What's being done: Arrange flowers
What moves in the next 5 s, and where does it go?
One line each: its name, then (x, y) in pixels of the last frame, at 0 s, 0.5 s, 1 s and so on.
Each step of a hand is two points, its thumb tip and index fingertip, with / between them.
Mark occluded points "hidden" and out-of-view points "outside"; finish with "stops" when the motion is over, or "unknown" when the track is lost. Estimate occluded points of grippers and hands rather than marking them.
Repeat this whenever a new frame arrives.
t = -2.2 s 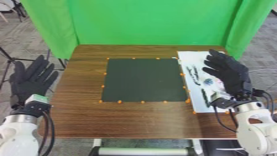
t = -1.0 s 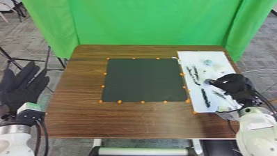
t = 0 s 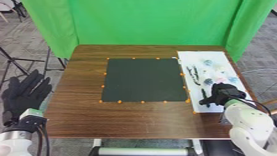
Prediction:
dark green leafy sprig: (206, 98) (206, 98) (204, 98) (200, 98) hidden hidden hidden hidden hidden hidden (120, 93)
left black-gloved robot hand: (13, 78)/(36, 71) (17, 78)/(39, 71) (19, 79)/(42, 73) (20, 80)/(42, 74) (23, 79)/(44, 73) (26, 78)/(46, 72) (33, 76)/(51, 71) (38, 74)/(56, 70) (39, 74)/(57, 70) (36, 74)/(55, 70) (32, 76)/(50, 71)
right black-gloved robot hand: (200, 103)/(213, 89) (204, 104)/(207, 92) (205, 104)/(202, 94) (200, 103)/(199, 96) (174, 95)/(174, 89) (135, 82)/(135, 76) (123, 90)/(123, 83) (121, 96)/(121, 89) (121, 97)/(121, 89) (121, 96)/(121, 86) (125, 87)/(128, 74)

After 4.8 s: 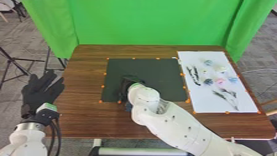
branched green sprig with buds: (227, 98) (227, 98) (227, 98) (227, 98) (227, 98) (229, 88) (186, 72) (157, 80) (144, 88) (138, 91) (138, 91)
left black-gloved robot hand: (33, 75)/(51, 70) (29, 77)/(48, 71) (20, 79)/(41, 72) (17, 79)/(38, 73) (16, 80)/(38, 74) (19, 81)/(39, 75) (20, 81)/(41, 75) (25, 79)/(46, 72) (28, 78)/(48, 71) (32, 78)/(53, 71) (30, 78)/(53, 71)
right black-gloved robot hand: (120, 95)/(121, 84) (132, 75)/(138, 60) (206, 81)/(220, 71) (227, 96)/(241, 87) (230, 103)/(237, 99) (230, 94)/(236, 91) (190, 79)/(195, 73) (159, 85)/(163, 79) (148, 94)/(148, 86) (142, 97)/(141, 89) (144, 96)/(142, 87)

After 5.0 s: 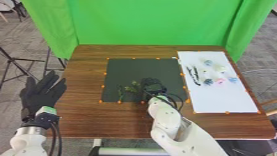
forked dark green sprig: (193, 75) (193, 75) (193, 75) (193, 75) (193, 75) hidden hidden (176, 79) (170, 90) (170, 94) (170, 94)
left black-gloved robot hand: (30, 78)/(53, 71) (29, 79)/(51, 73) (25, 81)/(48, 74) (26, 81)/(48, 74) (28, 82)/(49, 76) (29, 82)/(50, 76) (27, 83)/(49, 77) (27, 83)/(48, 77) (28, 81)/(49, 76) (26, 83)/(47, 77) (26, 83)/(47, 77)
right black-gloved robot hand: (144, 96)/(142, 87) (153, 88)/(156, 74) (185, 71)/(196, 62) (187, 75)/(195, 67) (190, 78)/(191, 71) (189, 80)/(191, 74) (185, 79)/(188, 73) (173, 83)/(177, 77) (167, 95)/(168, 86) (170, 97)/(179, 86) (174, 103)/(180, 93)

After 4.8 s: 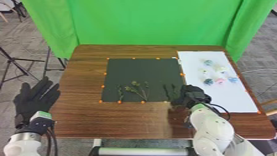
forked dark green sprig: (170, 94) (170, 94) (167, 91) (166, 90) (165, 88) stops
left black-gloved robot hand: (25, 84)/(46, 78) (27, 83)/(48, 77) (28, 83)/(49, 78) (31, 84)/(52, 78) (34, 85)/(55, 79) (34, 86)/(55, 80) (33, 85)/(54, 79) (34, 80)/(54, 75) (36, 76)/(56, 70) stops
right black-gloved robot hand: (171, 103)/(182, 92) (177, 103)/(178, 94) (170, 100)/(168, 92) (169, 98)/(169, 89) (169, 96)/(169, 87) (176, 87)/(184, 77) (190, 87)/(196, 77) (202, 87)/(204, 78) (205, 85)/(207, 79) (204, 82)/(207, 76) (209, 81)/(213, 75)

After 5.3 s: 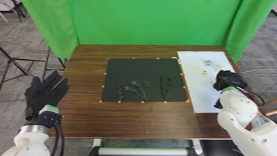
dark blue flower: hidden hidden hidden (189, 80) (138, 77) (114, 82) hidden hidden (117, 95) stops
left black-gloved robot hand: (36, 78)/(56, 72) (36, 78)/(56, 72) (36, 78)/(57, 72) (32, 78)/(53, 71) (31, 77)/(53, 71) (39, 75)/(59, 69) (42, 73)/(62, 68) (43, 73)/(62, 68) (43, 73)/(62, 68) (41, 73)/(60, 68) (31, 76)/(51, 69)
right black-gloved robot hand: (214, 87)/(217, 80) (215, 89)/(218, 82) (214, 89)/(216, 83) (186, 80)/(190, 75) (137, 77)/(137, 71) (114, 84)/(110, 78) (113, 90)/(109, 83) (113, 92)/(109, 85) (115, 91)/(112, 81) (124, 85)/(121, 73) (163, 66)/(167, 54)

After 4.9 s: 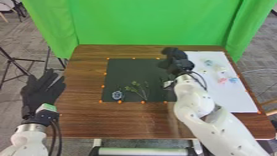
pink flower: (222, 81) hidden hidden hidden hidden (125, 73) (120, 75) (118, 78) (120, 80) stops
left black-gloved robot hand: (32, 76)/(51, 69) (29, 77)/(50, 70) (27, 77)/(48, 70) (26, 78)/(48, 70) (31, 77)/(52, 69) (35, 75)/(56, 69) (40, 73)/(59, 67) (42, 72)/(61, 66) (41, 71)/(60, 65) (37, 73)/(57, 67) (27, 78)/(47, 71)
right black-gloved robot hand: (159, 65)/(163, 52) (181, 72)/(184, 61) (204, 80)/(206, 71) (215, 85)/(215, 78) (177, 81)/(176, 74) (140, 77)/(137, 70) (121, 77)/(117, 70) (119, 80)/(114, 73) (122, 82)/(117, 71) (133, 74)/(133, 60) (198, 75)/(201, 66)

